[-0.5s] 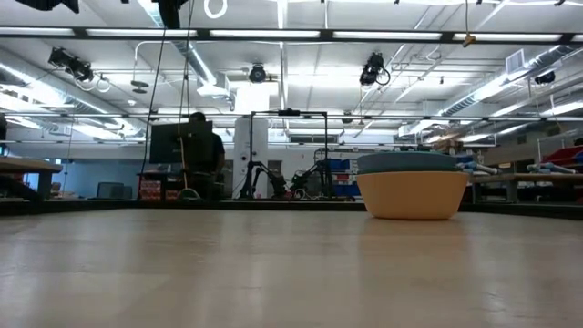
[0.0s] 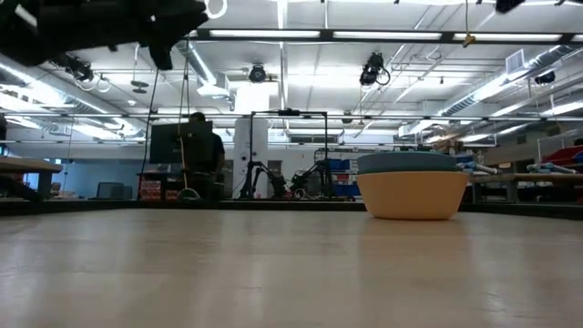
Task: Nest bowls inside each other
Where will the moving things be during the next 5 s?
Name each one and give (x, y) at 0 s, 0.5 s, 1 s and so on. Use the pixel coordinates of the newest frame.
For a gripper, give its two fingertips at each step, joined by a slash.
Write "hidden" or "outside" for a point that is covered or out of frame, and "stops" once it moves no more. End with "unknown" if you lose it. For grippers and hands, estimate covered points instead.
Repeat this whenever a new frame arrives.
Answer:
robot's left gripper: (207, 13)/(205, 4) (197, 45)/(195, 37) (176, 5)/outside outside outside outside (153, 33)/(150, 25) (157, 51)/(155, 45) (160, 91)/(159, 87) stops
robot's right gripper: outside outside/(469, 9) outside outside outside outside outside/(482, 13) (480, 50)/(465, 61) (466, 85)/(455, 92) (465, 87)/(454, 94) (465, 81)/(454, 89)

